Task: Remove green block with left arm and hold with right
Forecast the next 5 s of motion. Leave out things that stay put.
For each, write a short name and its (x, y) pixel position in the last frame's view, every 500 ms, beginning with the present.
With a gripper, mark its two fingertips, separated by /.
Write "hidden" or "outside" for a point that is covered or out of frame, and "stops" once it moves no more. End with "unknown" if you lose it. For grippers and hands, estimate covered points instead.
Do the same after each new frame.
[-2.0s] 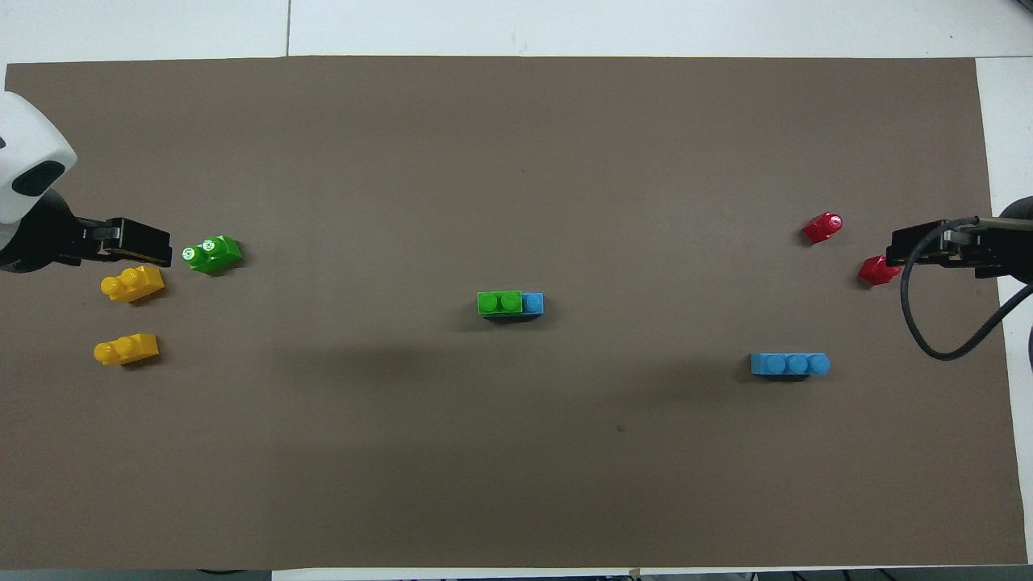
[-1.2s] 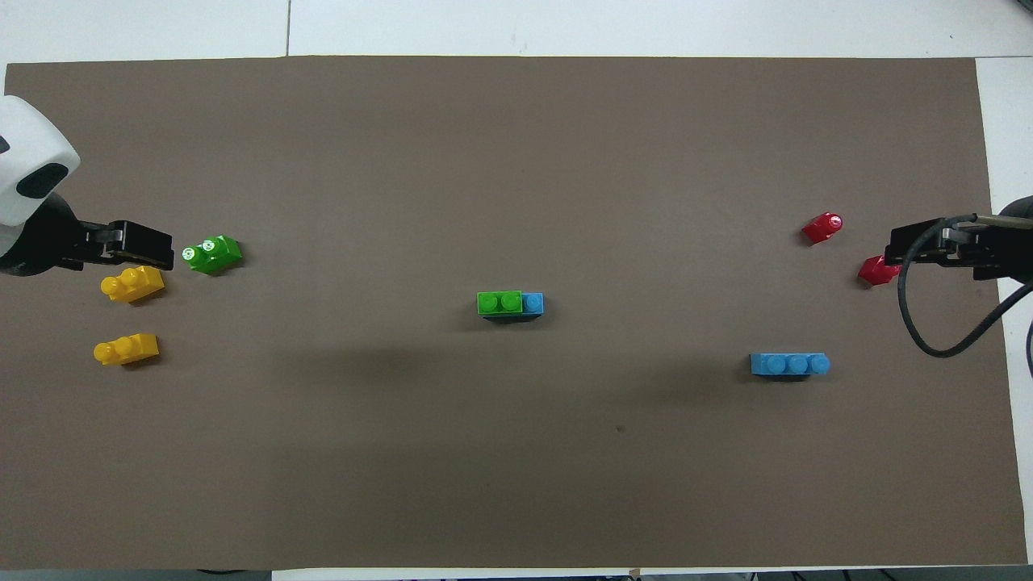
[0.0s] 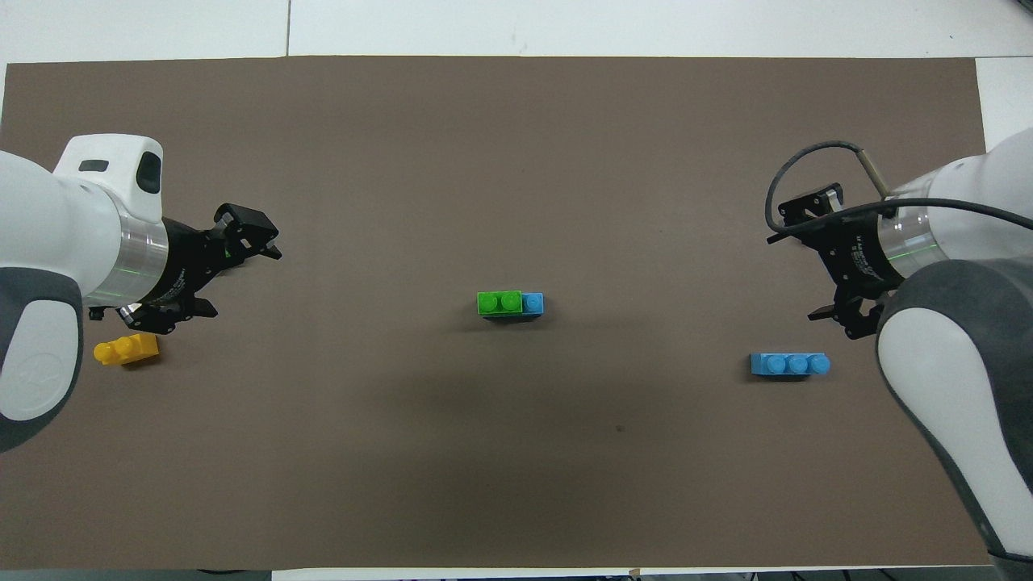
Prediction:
robot's left gripper: (269, 251)/(211, 304) (277, 244)/(240, 311) (341, 240)/(323, 310) (357, 237)/(343, 306) (397, 250)/(387, 316) (421, 253)/(422, 317) (466, 273)/(472, 336) (484, 281)/(493, 340) (485, 273)/(497, 332) (483, 276)/(494, 334) (485, 287)/(490, 312)
robot's right gripper: (811, 309)/(773, 240) (727, 297)/(708, 226) (647, 296)/(639, 228) (590, 315)/(581, 250) (553, 332)/(546, 270) (534, 331)/(528, 271) (534, 326)/(530, 268) (537, 328)/(533, 271) (537, 323)/(534, 281) (536, 315)/(535, 291) (535, 310)/(534, 290)

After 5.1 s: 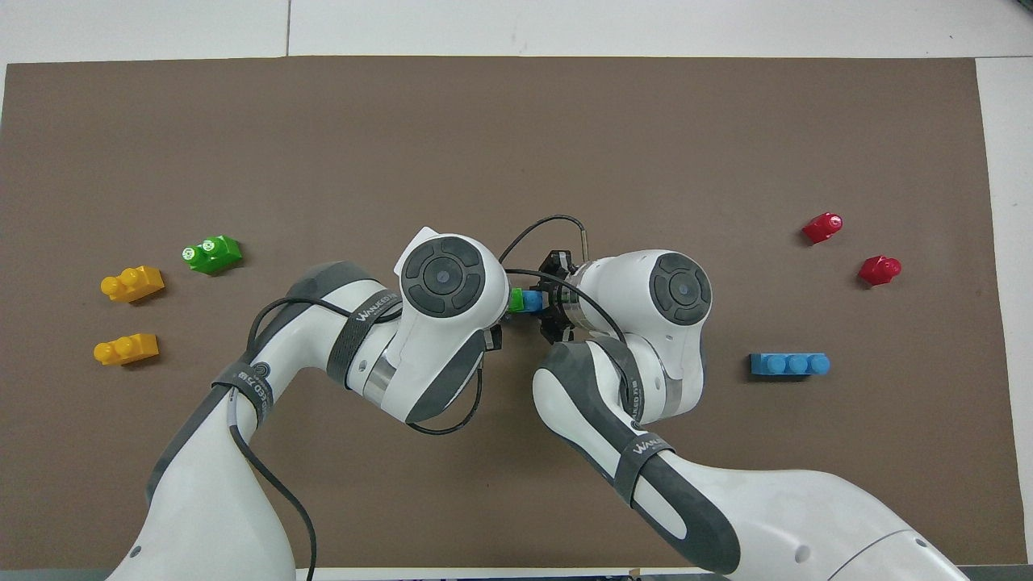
green block: (502, 300) (498, 292) (485, 278) (377, 297) (261, 337) (204, 351) (199, 345) (207, 341) (214, 341) stops
long blue block: (513, 302) (513, 299) (513, 297) (548, 272) (668, 251) (756, 270) (768, 281) (765, 282) stops
robot's left gripper: (485, 288)/(489, 310) (486, 283)/(490, 305) (469, 263)/(470, 287) (370, 279)/(363, 305) (264, 317)/(245, 336) (213, 329)/(189, 338) (193, 319)/(169, 324) (218, 321)/(196, 324) (224, 328)/(200, 331) (233, 322)/(182, 329) (193, 291)/(128, 300)
robot's right gripper: (535, 310)/(534, 290) (535, 306)/(535, 286) (535, 305)/(535, 284) (556, 287)/(556, 265) (697, 257)/(695, 235) (780, 283)/(778, 261) (789, 292)/(787, 271) (783, 292)/(782, 271) (783, 298)/(780, 264) (796, 285)/(790, 231) (854, 244)/(840, 177)

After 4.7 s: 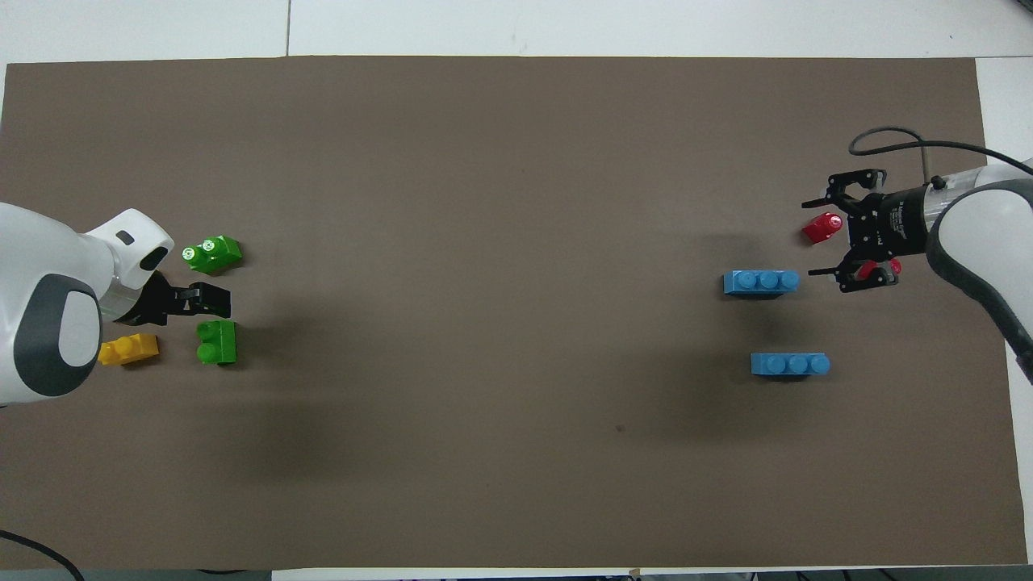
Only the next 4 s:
robot's left gripper: (222, 309)/(163, 317) (175, 281)/(106, 289) (143, 278)/(67, 286) (132, 268)/(52, 276) (157, 256)/(76, 260) (158, 255)/(77, 264) (155, 251)/(72, 258) stops
robot's right gripper: (809, 269)/(803, 210) (880, 225)/(852, 160) (935, 236)/(864, 203) (964, 247)/(880, 237) (975, 250)/(889, 242) stops

